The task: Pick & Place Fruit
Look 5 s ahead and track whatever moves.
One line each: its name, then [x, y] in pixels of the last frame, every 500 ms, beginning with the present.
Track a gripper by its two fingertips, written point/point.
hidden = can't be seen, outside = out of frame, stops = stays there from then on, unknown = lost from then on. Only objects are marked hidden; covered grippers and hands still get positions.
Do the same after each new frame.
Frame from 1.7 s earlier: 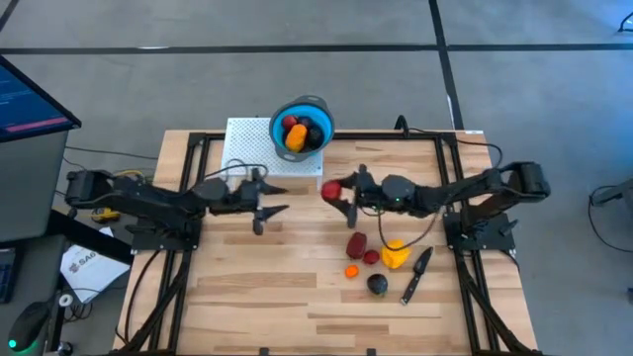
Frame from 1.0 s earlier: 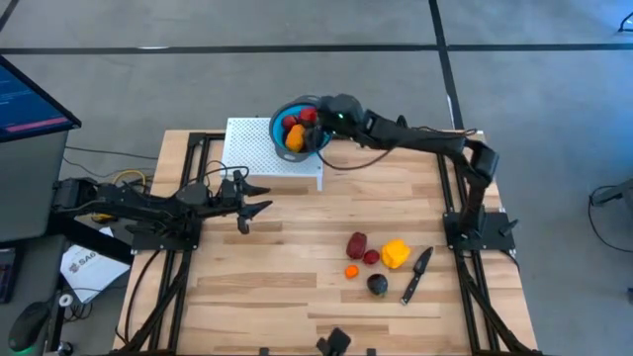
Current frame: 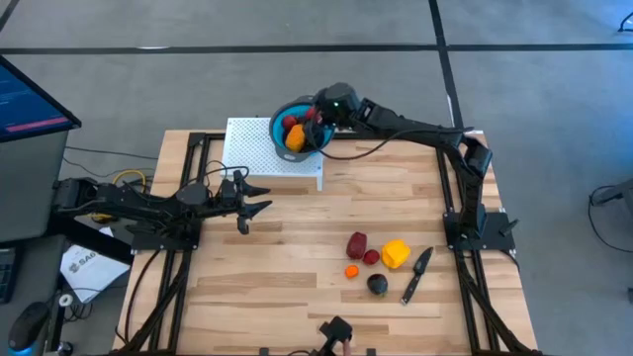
large dark red fruit: [356, 245] [356, 245] [356, 245] [356, 245] [356, 245] [356, 245] [338, 212] [308, 157] [300, 136] [305, 137] [302, 142]
robot's right gripper: [301, 119]/[316, 103] [300, 122]/[313, 103] [344, 188]/[354, 172] [356, 253]/[353, 234] [364, 257]/[348, 238] [359, 246]/[346, 233] [300, 235]/[297, 218] [288, 160]/[294, 145] [298, 136]/[307, 126] [299, 141]/[311, 127] [300, 136]/[312, 122]

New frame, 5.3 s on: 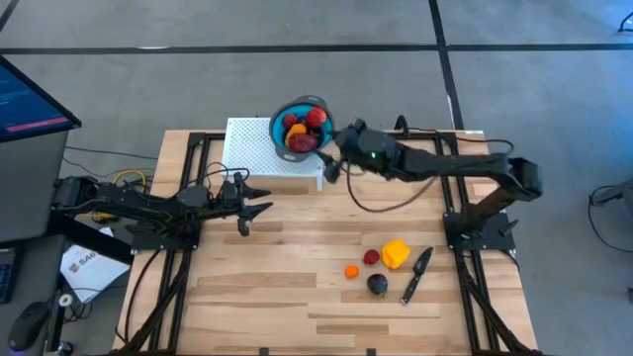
small orange: [351, 271] [351, 271] [351, 271] [351, 271] [352, 271] [344, 260] [321, 231] [288, 159] [279, 129] stops
robot's left gripper: [272, 194]/[273, 203] [294, 214]/[294, 224] [337, 243]/[333, 259] [353, 263]/[345, 279] [356, 266]/[352, 279] [354, 271]/[352, 279] [322, 224]/[322, 235] [274, 137]/[281, 144] [278, 126]/[284, 132] [278, 123]/[286, 130] [275, 120]/[287, 131]
robot's right gripper: [316, 152]/[327, 135] [355, 199]/[369, 187] [368, 198]/[384, 190] [368, 202]/[384, 193] [367, 203]/[383, 195] [367, 204]/[383, 195] [362, 202]/[378, 194] [342, 197]/[357, 186] [338, 193]/[352, 181] [337, 197]/[350, 184] [337, 203]/[349, 188]

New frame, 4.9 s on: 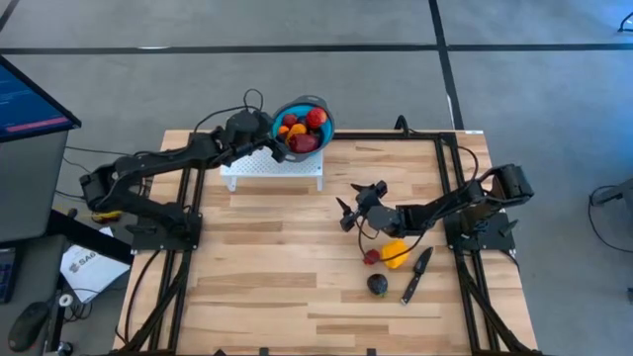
robot's left gripper: [276, 121]/[288, 132] [280, 133]/[288, 149] [303, 196]/[304, 212] [311, 213]/[311, 226] [300, 219]/[301, 230] [288, 222]/[290, 231] [270, 228]/[272, 236] [269, 226]/[270, 233] stops
robot's right gripper: [337, 199]/[350, 186] [352, 226]/[359, 206] [375, 266]/[371, 245] [378, 264]/[369, 246] [376, 267]/[367, 249] [350, 268]/[349, 262] [324, 243]/[324, 243] [364, 264]/[358, 251] [371, 273]/[364, 256] [372, 263]/[367, 251] [302, 261]/[300, 250]

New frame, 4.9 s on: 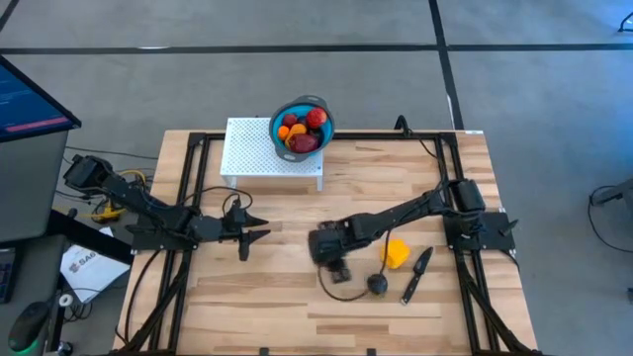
small red fruit: hidden [276, 192] [309, 121] [316, 120] [320, 130] stops
yellow bell pepper: [395, 253] [395, 253] [395, 253] [395, 253] [395, 253] [395, 253] [395, 253] [395, 253] [395, 253] [386, 248] [343, 224]
robot's left gripper: [269, 223]/[270, 231] [269, 223]/[270, 231] [268, 222]/[270, 230] [268, 222]/[270, 230] [268, 222]/[270, 229] [268, 222]/[270, 230] [269, 222]/[271, 229] [272, 222]/[274, 230] [274, 215]/[277, 222] [275, 214]/[278, 221] [284, 216]/[285, 225]
robot's right gripper: [324, 264]/[321, 254] [272, 197]/[275, 184] [304, 128]/[313, 119] [316, 128]/[326, 120] [316, 130]/[329, 121] [318, 132]/[330, 119] [359, 202]/[366, 186] [398, 261]/[395, 243] [405, 267]/[395, 242] [385, 269]/[379, 249] [329, 231]/[334, 213]

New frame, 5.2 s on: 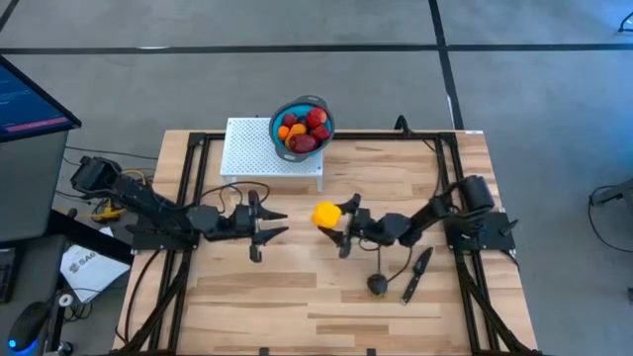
yellow bell pepper: [326, 215] [301, 222] [293, 222] [293, 222] [293, 223] [292, 218] [285, 178] [278, 114] [284, 118] stops
robot's left gripper: [288, 218]/[289, 228] [299, 205]/[301, 231] [299, 206]/[302, 234] [297, 206]/[297, 234] [298, 211]/[296, 232] [298, 216]/[296, 237] [283, 154]/[292, 174] [276, 105]/[288, 117] [277, 106]/[293, 121] [268, 104]/[284, 121] [271, 120]/[284, 139]
robot's right gripper: [318, 227]/[323, 208] [294, 234]/[297, 213] [287, 233]/[290, 212] [287, 234]/[290, 213] [287, 235]/[290, 214] [296, 241]/[300, 218] [297, 249]/[300, 228] [294, 237]/[298, 216] [294, 227]/[298, 207] [294, 229]/[298, 209] [301, 231]/[305, 211]

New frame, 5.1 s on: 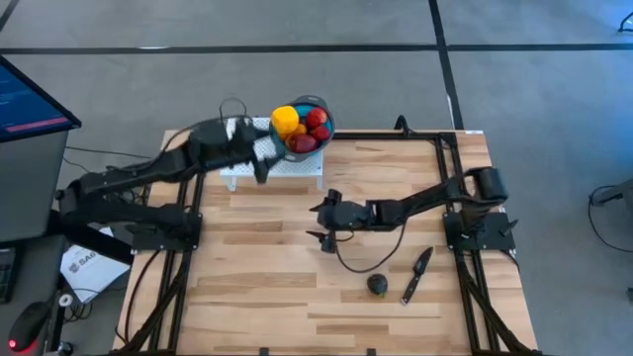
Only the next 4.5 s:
dark purple round fruit: [377, 284] [377, 284] [377, 284] [370, 284] [364, 284] [330, 232] [313, 209] stops
robot's left gripper: [277, 132]/[287, 152] [293, 210]/[292, 232] [300, 224]/[300, 243] [306, 234]/[305, 254] [311, 238]/[308, 260] [311, 233]/[313, 252] [308, 210]/[314, 226] [310, 191]/[321, 212] [311, 192]/[320, 209] [308, 198]/[318, 214]
robot's right gripper: [307, 232]/[310, 211] [345, 250]/[344, 229] [378, 290]/[374, 268] [378, 295]/[377, 276] [357, 290]/[355, 277] [323, 225]/[324, 214] [312, 207]/[311, 198] [311, 203]/[310, 193] [310, 204]/[310, 194] [308, 214]/[307, 199]

